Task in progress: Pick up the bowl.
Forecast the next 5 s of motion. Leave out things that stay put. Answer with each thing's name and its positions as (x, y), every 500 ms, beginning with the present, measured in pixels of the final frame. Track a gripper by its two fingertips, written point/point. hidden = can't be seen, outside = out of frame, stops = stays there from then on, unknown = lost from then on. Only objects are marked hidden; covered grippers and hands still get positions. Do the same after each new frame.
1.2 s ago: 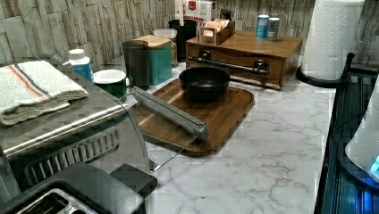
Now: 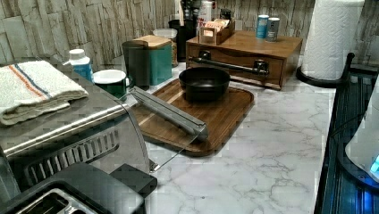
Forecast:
black bowl: (204, 83) (204, 83) (204, 83) (204, 83) (204, 83) (205, 83) (205, 83) (206, 83) (205, 79) (200, 67) (185, 51)
black robot gripper: (190, 19)/(216, 17) (201, 23)/(227, 22) (205, 34)/(233, 34) (208, 45)/(237, 47) (210, 57)/(241, 60) (214, 66)/(240, 69) (219, 72)/(237, 75) (224, 79)/(233, 81) (226, 79)/(230, 80) (223, 66)/(227, 68) (208, 48)/(212, 50)

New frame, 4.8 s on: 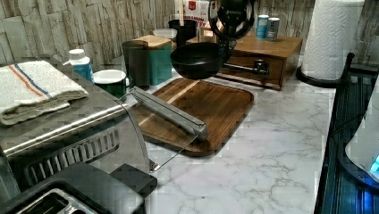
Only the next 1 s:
black bowl: (197, 60) (166, 36) (158, 21)
black robot gripper: (221, 59)/(225, 61) (189, 33)/(192, 34) (177, 14)/(181, 15)

